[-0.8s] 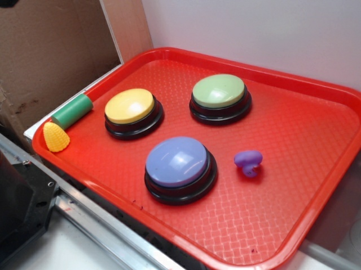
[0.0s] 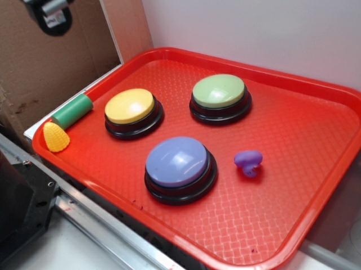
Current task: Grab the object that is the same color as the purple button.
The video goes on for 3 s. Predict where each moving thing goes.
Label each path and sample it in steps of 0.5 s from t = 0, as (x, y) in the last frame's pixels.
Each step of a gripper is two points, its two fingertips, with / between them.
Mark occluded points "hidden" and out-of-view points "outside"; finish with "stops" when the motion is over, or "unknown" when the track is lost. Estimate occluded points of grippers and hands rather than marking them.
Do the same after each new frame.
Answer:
small purple toy: (248, 162) (248, 162) (248, 162) (248, 162) (248, 162) (245, 163) (231, 134)
robot's right gripper: (47, 3)/(66, 27) (148, 38)/(154, 75) (227, 98)/(229, 138) (261, 140)/(261, 181) (269, 159)/(269, 200) (270, 171)/(271, 199) (250, 146)/(256, 167)

